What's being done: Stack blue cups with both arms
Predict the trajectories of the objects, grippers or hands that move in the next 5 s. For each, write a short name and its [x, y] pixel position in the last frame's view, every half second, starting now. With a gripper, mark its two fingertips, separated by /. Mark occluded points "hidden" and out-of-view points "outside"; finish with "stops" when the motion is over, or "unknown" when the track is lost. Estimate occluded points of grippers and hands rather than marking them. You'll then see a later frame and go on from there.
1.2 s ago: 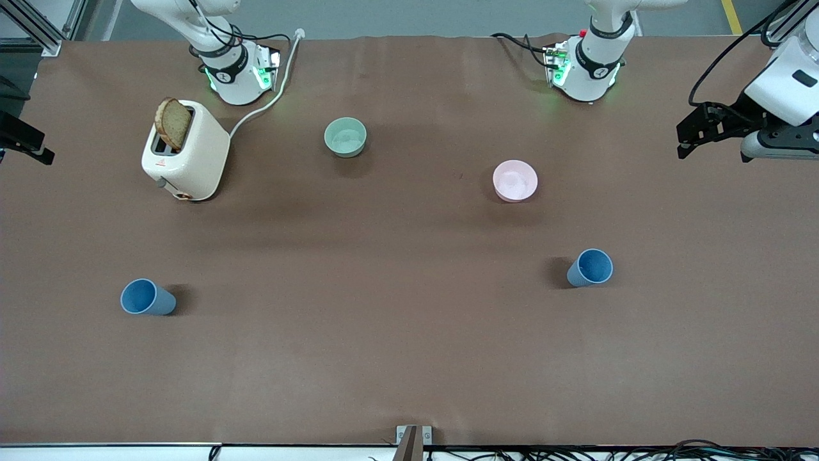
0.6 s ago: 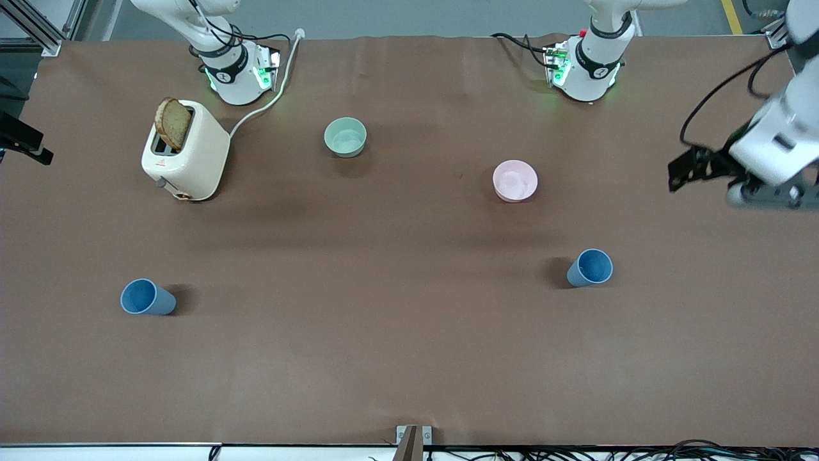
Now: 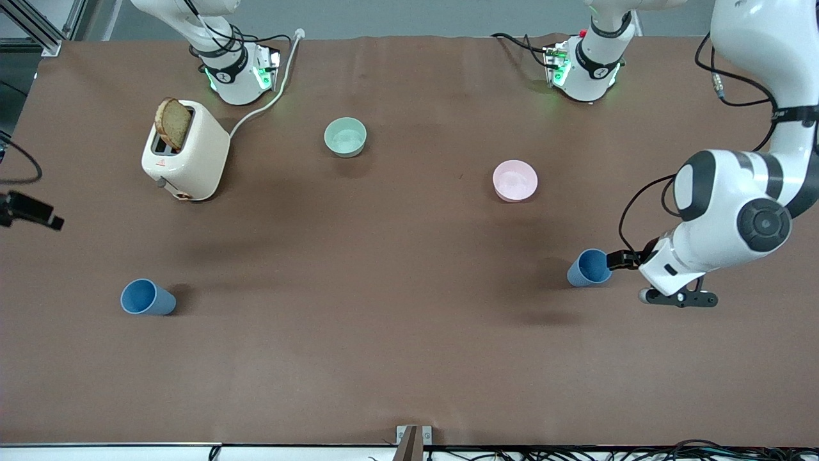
blue cup: [590, 268] [590, 268] [586, 272] [547, 273] [468, 260] [421, 252] [411, 250] stops
blue cup: [147, 298] [147, 298] [147, 298] [147, 299] [140, 299] [125, 284] [160, 252] [256, 226] [341, 228] [394, 234] [406, 235]
robot's left gripper: [612, 267]/[652, 269] [597, 267]/[627, 269] [599, 272]/[609, 273] [567, 278]/[569, 278] [469, 253]/[471, 253] [430, 251]/[432, 250] [418, 258]/[436, 252] [523, 271]/[564, 255] [641, 240]/[693, 232] [697, 189]/[756, 188] [703, 156]/[761, 157]
robot's right gripper: [14, 223]/[60, 226] [57, 280]/[94, 282] [93, 294]/[123, 295] [120, 299]/[132, 300] [125, 300]/[127, 300] [87, 281]/[89, 281] [136, 247]/[139, 248] [234, 220]/[236, 221] [339, 219]/[340, 220] [377, 230]/[379, 230] [387, 229]/[389, 230]

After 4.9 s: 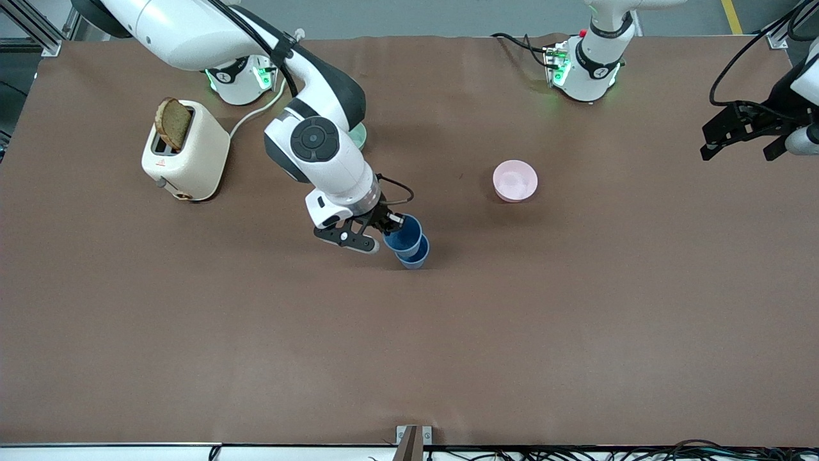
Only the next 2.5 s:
robot's right gripper: [386, 230]/[388, 231] [393, 229]/[395, 229] [394, 231]/[397, 232] [382, 233]/[405, 237] [270, 240]/[312, 253] [113, 193]/[161, 207]

